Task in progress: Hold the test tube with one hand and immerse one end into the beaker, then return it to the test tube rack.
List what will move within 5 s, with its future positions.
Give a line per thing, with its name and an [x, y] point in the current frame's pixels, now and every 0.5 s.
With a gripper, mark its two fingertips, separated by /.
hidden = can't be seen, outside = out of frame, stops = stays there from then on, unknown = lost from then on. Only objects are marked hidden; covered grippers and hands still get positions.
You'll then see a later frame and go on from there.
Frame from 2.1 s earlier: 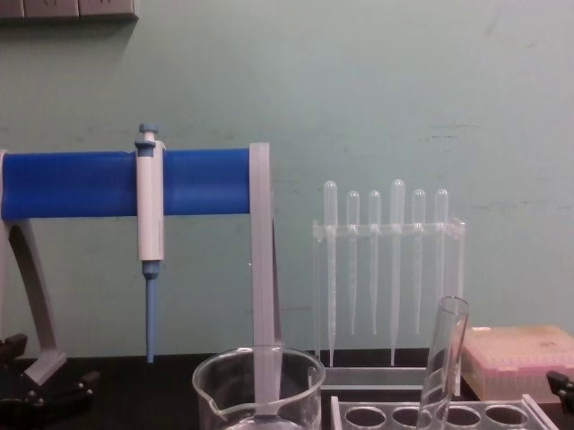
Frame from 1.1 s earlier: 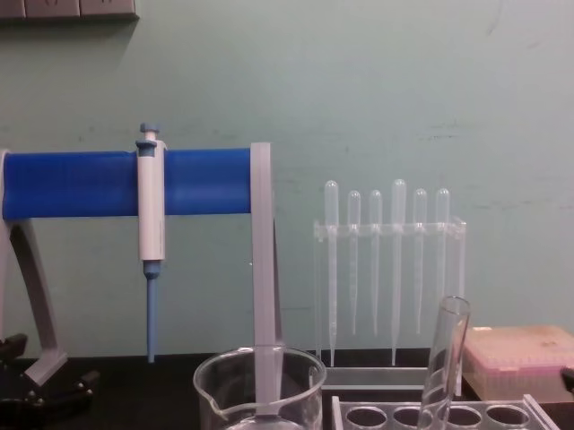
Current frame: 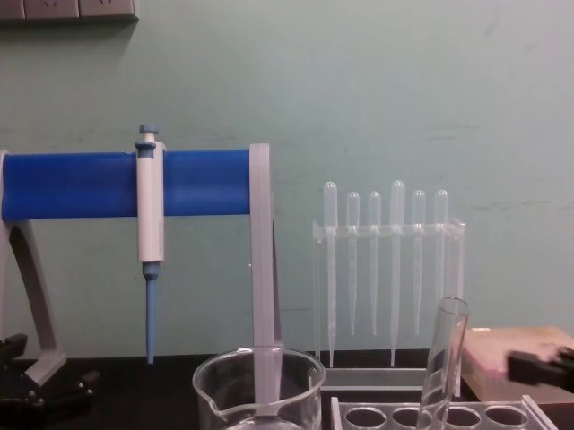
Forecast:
glass test tube: [434, 416] [434, 416] [434, 416] [436, 397] [442, 351] [442, 323] [440, 308] [439, 298] stops
robot's right gripper: outside/[525, 373] [392, 395]/[451, 332] [384, 374]/[440, 324] [394, 356]/[424, 330] [416, 291]/[431, 281] [402, 226]/[414, 220] [400, 219]/[411, 213] stops

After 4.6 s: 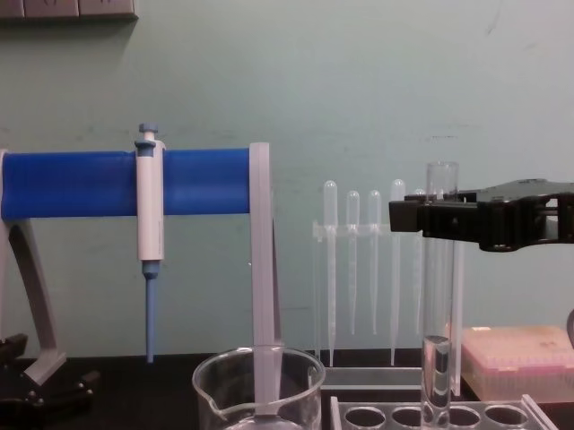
glass test tube: [439, 298] [439, 298] [439, 298] [439, 298] [439, 298] [408, 281] [332, 237] [276, 254] [262, 344] [263, 383] [261, 381]
robot's right gripper: [400, 220]/[411, 214] [400, 220]/[411, 214] [400, 220]/[411, 214] [400, 220]/[411, 214] [400, 220]/[411, 214] [400, 220]/[411, 214] [344, 118]/[357, 115] [229, 155]/[243, 152] [228, 281]/[242, 274] [224, 309]/[238, 300] [224, 301]/[237, 293]

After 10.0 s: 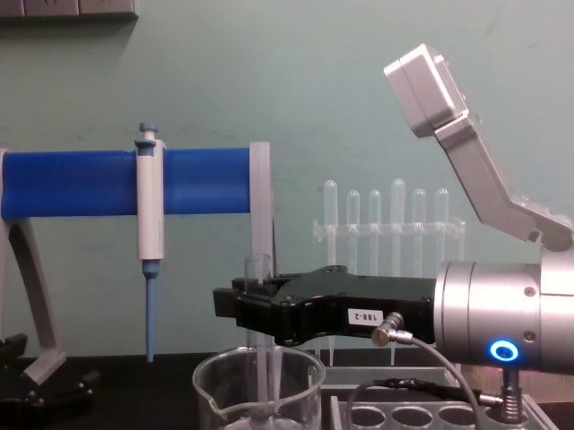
glass test tube: [260, 382] [260, 382] [260, 382] [260, 382] [260, 382] [260, 382] [260, 382] [260, 382] [260, 382] [260, 382] [252, 317]
robot's right gripper: [224, 303]/[237, 294] [224, 303]/[237, 294] [224, 303]/[237, 294] [224, 303]/[237, 294] [224, 303]/[237, 294] [224, 303]/[237, 294] [224, 303]/[237, 294] [224, 303]/[237, 294] [224, 303]/[237, 294] [224, 303]/[237, 294] [215, 230]/[230, 223]

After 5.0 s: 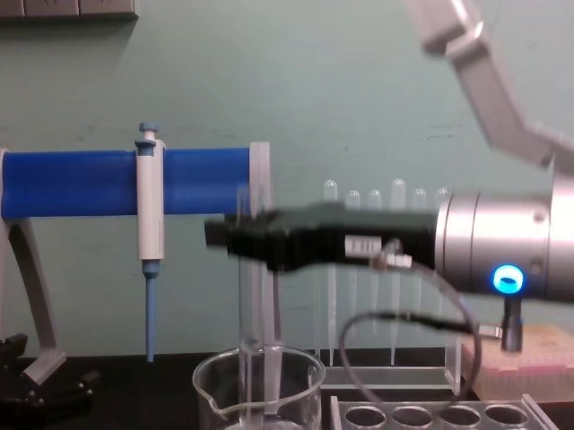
glass test tube: [252, 317] [323, 167] [414, 226] [428, 278] [424, 314] [424, 347] [419, 376] [408, 395] [406, 402] stops
robot's right gripper: [215, 230]/[230, 223] [268, 59]/[283, 56] [394, 146]/[407, 141] [393, 212]/[405, 206] [390, 230]/[403, 224] [389, 269]/[402, 262] [385, 303]/[398, 294] [379, 325]/[408, 302] [485, 355]/[543, 311] outside [548, 409]/outside

